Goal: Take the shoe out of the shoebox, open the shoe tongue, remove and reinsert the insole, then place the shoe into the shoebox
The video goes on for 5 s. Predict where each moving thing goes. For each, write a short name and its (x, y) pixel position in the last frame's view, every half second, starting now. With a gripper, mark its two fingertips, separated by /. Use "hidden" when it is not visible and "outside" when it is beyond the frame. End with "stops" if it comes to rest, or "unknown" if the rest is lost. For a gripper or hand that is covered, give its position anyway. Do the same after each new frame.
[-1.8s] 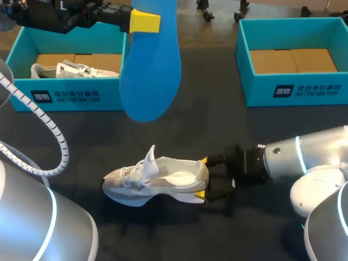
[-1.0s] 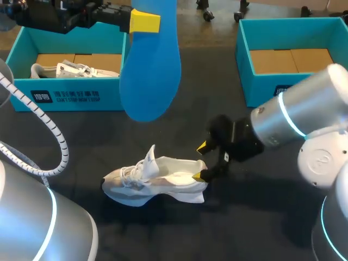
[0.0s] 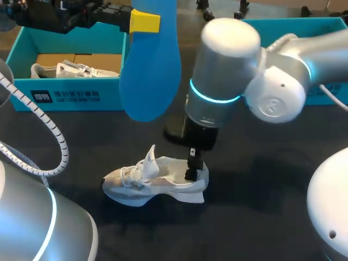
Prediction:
white sneaker: (157, 182) (157, 182) (157, 182) (157, 182) (157, 181) (157, 177) (159, 169) (164, 168) (174, 170) (180, 173) (184, 178)
robot's right gripper: (189, 181)/(193, 156) (185, 175)/(188, 150) (179, 171)/(180, 146) (177, 177)/(178, 153) (178, 171)/(178, 163) (179, 169)/(179, 168) (184, 167)/(185, 166) (185, 170)/(186, 169) (192, 179)/(194, 179) (197, 184)/(198, 184) (198, 191)/(199, 191)

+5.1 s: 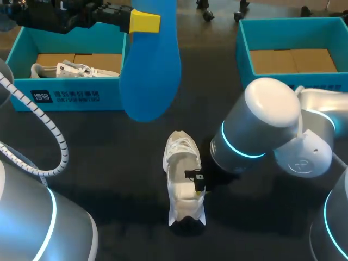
blue and black insole: (152, 48) (152, 48) (152, 48) (152, 48) (152, 48) (152, 48) (155, 46) (163, 41) (174, 44) (183, 62) (193, 72)
robot's left gripper: (160, 23)/(160, 24) (160, 23)/(160, 24) (160, 23)/(159, 24) (160, 23)/(159, 24) (160, 23)/(160, 24) (160, 23)/(159, 24) (160, 23)/(160, 24) (170, 35)/(169, 37) (178, 41)/(178, 43) (189, 67)/(189, 69) (196, 76)/(196, 78)
robot's right gripper: (198, 192)/(199, 192) (190, 192)/(205, 193) (187, 185)/(217, 187) (193, 158)/(221, 167) (222, 136)/(246, 151) (234, 106)/(250, 127) (237, 89)/(249, 114) (232, 80)/(240, 108) (229, 77)/(233, 105) (232, 62)/(232, 93) (231, 62)/(230, 92)

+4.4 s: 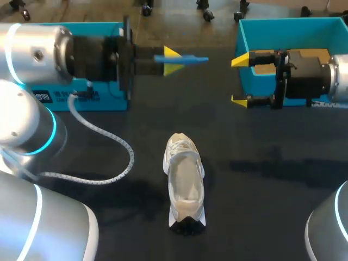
blue and black insole: (181, 60) (193, 71) (192, 74) (190, 78) (193, 82) (196, 86) stops
robot's left gripper: (184, 59)/(184, 62) (196, 76)/(196, 78) (196, 81)/(196, 83) (195, 84)/(194, 86) (198, 88)/(197, 89) (202, 92)/(202, 93) (204, 92)/(204, 93) (205, 92)/(205, 93) (205, 92)/(204, 93) stops
robot's right gripper: (231, 67)/(232, 98) (231, 62)/(230, 93) (231, 61)/(230, 92) (223, 66)/(220, 96) (215, 63)/(214, 92) (208, 64)/(208, 88) (205, 74)/(205, 86) (201, 76)/(201, 82) (201, 77)/(201, 82) stops

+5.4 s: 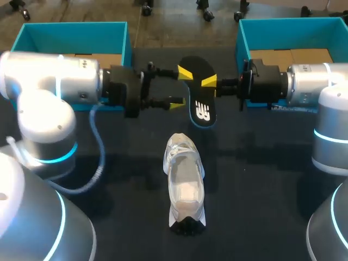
blue and black insole: (200, 90) (196, 102) (194, 111) (193, 114) stops
robot's left gripper: (192, 79)/(186, 100) (168, 71)/(155, 94) (170, 49)/(151, 70) (182, 42)/(154, 55) (200, 42)/(169, 56) (213, 52)/(179, 59) (216, 55)/(182, 62) (204, 59)/(171, 72) (192, 61)/(163, 82) (174, 64)/(152, 87) (169, 74)/(153, 98)
robot's right gripper: (202, 85)/(202, 86) (199, 98)/(199, 99) (196, 106)/(196, 107) (194, 110)/(194, 111) stops

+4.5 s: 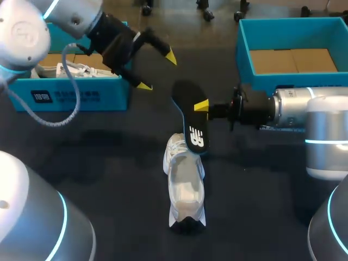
blue and black insole: (192, 115) (192, 115) (192, 115) (192, 115) (192, 115) (192, 116) (191, 117) (190, 118) (172, 130) (157, 139) (146, 142)
robot's left gripper: (174, 64)/(152, 87) (169, 74)/(153, 98) (168, 80)/(158, 106) (175, 90)/(171, 110) (183, 97)/(182, 112) (190, 98)/(189, 110) (191, 102)/(191, 104) (189, 104)/(189, 106) (173, 115)/(173, 116) (159, 124)/(158, 126) (161, 129)/(160, 131)
robot's right gripper: (194, 109)/(194, 110) (194, 109)/(194, 110) (194, 109)/(194, 110) (194, 109)/(194, 110) (194, 110)/(194, 110) (194, 110)/(194, 110) (194, 110)/(194, 110) (198, 107)/(199, 118) (210, 98)/(214, 117) (215, 112)/(221, 119) (220, 127)/(222, 121)

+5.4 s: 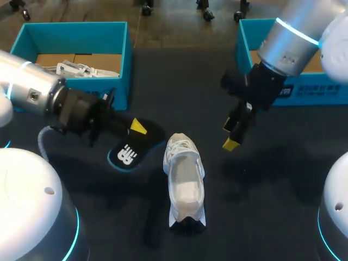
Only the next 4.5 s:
blue and black insole: (138, 145) (137, 159) (136, 170) (142, 191) (145, 196) (148, 199) (152, 202) (156, 206) (159, 201) (165, 200)
robot's left gripper: (146, 134)/(145, 136) (149, 147)/(148, 150) (151, 162)/(150, 164) (158, 185)/(157, 187) (161, 188)/(160, 191) (162, 194)/(162, 197) (166, 198)/(165, 201) (169, 200)/(169, 202) (169, 195)/(169, 197) (174, 195)/(174, 197)
robot's right gripper: (227, 149)/(227, 132) (236, 157)/(235, 135) (231, 170)/(230, 147) (221, 195)/(219, 169) (217, 205)/(213, 177) (213, 207)/(209, 180) (210, 209)/(206, 182) (208, 211)/(205, 183) stops

